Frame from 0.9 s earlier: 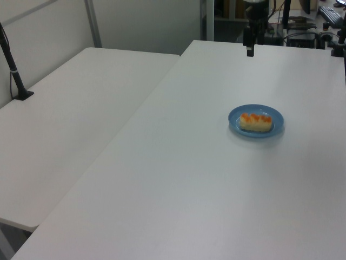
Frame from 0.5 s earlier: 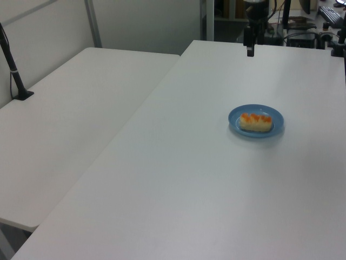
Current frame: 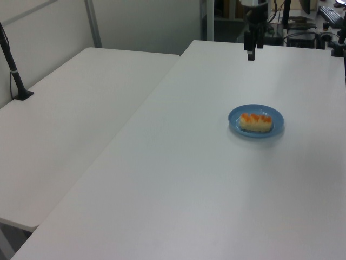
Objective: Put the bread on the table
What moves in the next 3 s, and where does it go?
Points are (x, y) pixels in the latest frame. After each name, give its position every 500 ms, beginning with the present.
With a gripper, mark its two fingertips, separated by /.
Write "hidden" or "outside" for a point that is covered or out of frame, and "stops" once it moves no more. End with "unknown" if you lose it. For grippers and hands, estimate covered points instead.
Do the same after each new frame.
yellow bread with orange topping: (256, 122) (256, 122) (256, 122) (255, 121) (256, 132) (252, 161) (250, 170)
gripper: (260, 50)/(252, 62) (259, 84)/(254, 97) (261, 115)/(258, 130) (259, 118)/(257, 126) (260, 131)/(259, 140) (256, 162)/(255, 174) (254, 153)/(250, 172)

